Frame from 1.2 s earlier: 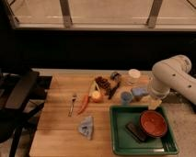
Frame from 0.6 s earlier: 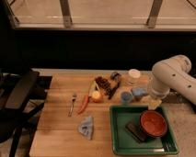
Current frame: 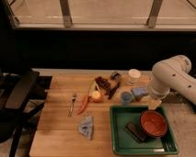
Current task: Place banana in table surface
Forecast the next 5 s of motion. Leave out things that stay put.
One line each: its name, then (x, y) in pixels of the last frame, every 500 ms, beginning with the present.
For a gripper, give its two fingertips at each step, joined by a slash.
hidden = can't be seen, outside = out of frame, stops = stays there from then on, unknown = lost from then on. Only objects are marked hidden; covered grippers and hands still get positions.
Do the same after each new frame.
robot's right gripper: (150, 110)/(146, 92) (150, 110)/(146, 92) (146, 104)/(138, 87) (125, 96)/(111, 83) (122, 95)/(108, 83) (119, 89)/(104, 80) (109, 84)/(94, 78) (100, 85)/(85, 80) (97, 89)/(83, 84) (91, 93)/(85, 90) (90, 88)/(89, 87)

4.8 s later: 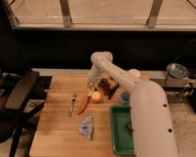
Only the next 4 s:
pale yellow peeled banana: (92, 89) (94, 83) (92, 75) (88, 76) (85, 79) (84, 83) (84, 86) (85, 87) (85, 87)
robot's right gripper: (90, 90)/(88, 90) (92, 81)/(91, 81) (92, 72)/(91, 72) (89, 72)/(87, 71) (84, 75)/(83, 75) (84, 79)/(83, 78) (83, 83)/(80, 82) (88, 85)/(80, 81) (88, 85)/(80, 81)

